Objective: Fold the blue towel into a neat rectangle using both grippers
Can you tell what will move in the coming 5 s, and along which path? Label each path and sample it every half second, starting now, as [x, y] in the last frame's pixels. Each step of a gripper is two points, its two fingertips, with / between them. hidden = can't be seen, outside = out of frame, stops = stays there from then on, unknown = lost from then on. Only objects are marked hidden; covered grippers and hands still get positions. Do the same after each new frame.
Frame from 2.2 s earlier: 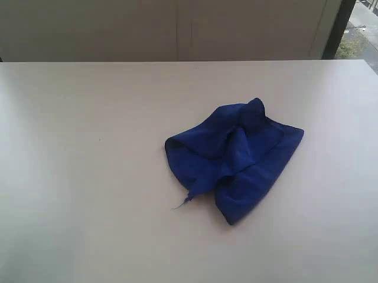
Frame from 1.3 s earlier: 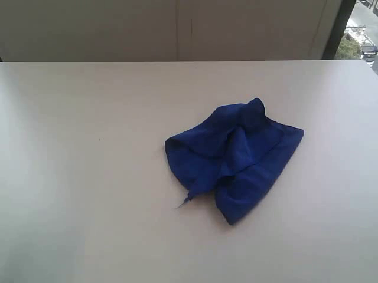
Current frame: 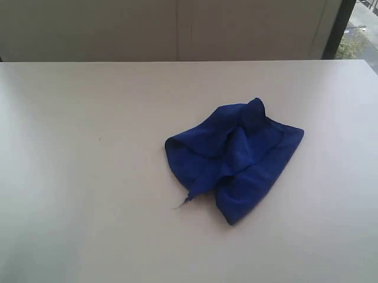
robot's right gripper: outside [330, 120]/[330, 120] [296, 123]/[296, 123] [285, 123]/[296, 125] [282, 128]/[295, 131] [273, 132]/[286, 136] [279, 135]/[280, 135] [275, 119]/[276, 119] [287, 145]/[288, 145] stops

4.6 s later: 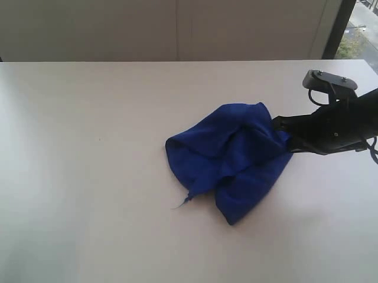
robot's left gripper: outside outside outside outside [96, 158]/[98, 158] [166, 143]/[167, 143] [215, 147]/[218, 147] [213, 142]/[233, 145] [208, 143]/[227, 147] [205, 137]/[223, 142] [209, 147]/[226, 153]
robot's right gripper: [288, 147]/[289, 147] [288, 147]/[289, 147] [288, 147]/[289, 147] [288, 146]/[289, 147] [287, 156]/[287, 156] [289, 152]/[290, 152] stops

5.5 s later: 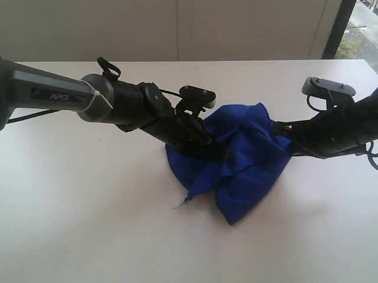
blue towel: [233, 157] [233, 156] [233, 152] [220, 168] [206, 184] [192, 199] [199, 220] [198, 218] [193, 212] [192, 204] [191, 228]
robot's left gripper: [214, 154]/[218, 156] [210, 136]/[213, 137] [183, 122]/[186, 123] [127, 103]/[130, 105] [47, 74]/[51, 77] outside outside [49, 127]/[53, 128] [39, 118]/[43, 119] outside outside
robot's right gripper: [290, 151]/[290, 151] [291, 149]/[292, 149] [305, 111]/[305, 111] [346, 98]/[347, 98] outside outside outside [336, 112]/[337, 112] [332, 114]/[332, 113] outside outside

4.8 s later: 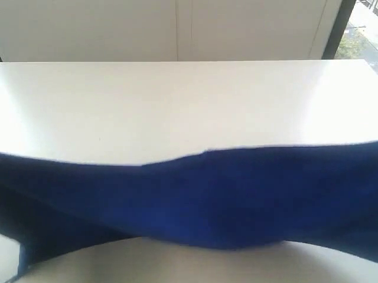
blue towel: [192, 199] [189, 271] [192, 227] [190, 220] [189, 213] [187, 202] [185, 191] stops
robot's left gripper: outside outside [24, 142]/[29, 143] [43, 140]/[47, 140] [38, 140]/[42, 140] [44, 121]/[47, 121] [44, 137]/[48, 137] [6, 124]/[37, 123] [6, 113]/[18, 113] [49, 123]/[51, 123] [56, 123]/[57, 123]
robot's right gripper: outside outside [370, 111]/[370, 111] [329, 122]/[329, 122] [350, 113]/[350, 113] [336, 117]/[337, 117] [324, 127]/[325, 127] [316, 128]/[341, 127] [330, 127]/[338, 127] [321, 140]/[321, 140] [315, 139]/[315, 139]

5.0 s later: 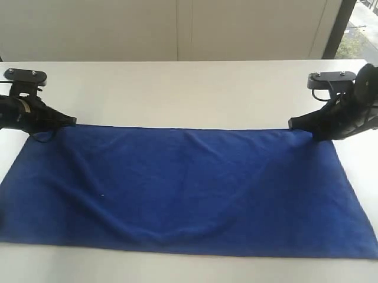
blue towel: [184, 192] [182, 185] stops
robot's left gripper: [56, 123]/[57, 123] [45, 122]/[47, 122] [43, 121]/[44, 121] [8, 113]/[10, 113] [11, 153]/[14, 153] [33, 194]/[36, 194] [31, 218]/[33, 219] [30, 210]/[32, 210] [14, 170]/[16, 170] outside/[2, 168] [0, 166]/[3, 167]
robot's right gripper: [315, 139]/[315, 139] [311, 134]/[312, 134] [310, 132]/[311, 132] [322, 111]/[322, 111] [316, 139]/[316, 139] [303, 162]/[303, 162] [304, 164]/[304, 164] [304, 164]/[304, 164] [317, 161]/[317, 161] [317, 166]/[318, 166] [318, 172]/[319, 172]

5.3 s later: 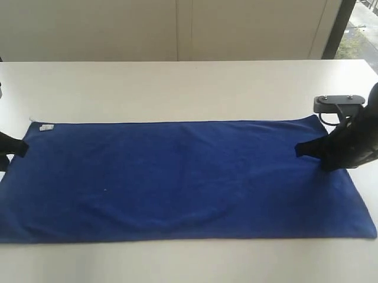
blue towel: [182, 183] [184, 183] [185, 183] [185, 183] [185, 183] [185, 183] [185, 183] [187, 183] [195, 183] [202, 183] [207, 183]
robot's left gripper: [0, 166]/[3, 167] [0, 165]/[3, 165] outside outside outside outside stops
robot's right gripper: [325, 171]/[325, 171] [332, 170]/[332, 170] [345, 127]/[345, 127] [355, 116]/[355, 116] [354, 115]/[355, 115] [352, 118]/[352, 118] [346, 161]/[348, 161] [328, 162]/[353, 162] [335, 169]/[352, 170] [342, 171]/[344, 171] [377, 173]/outside

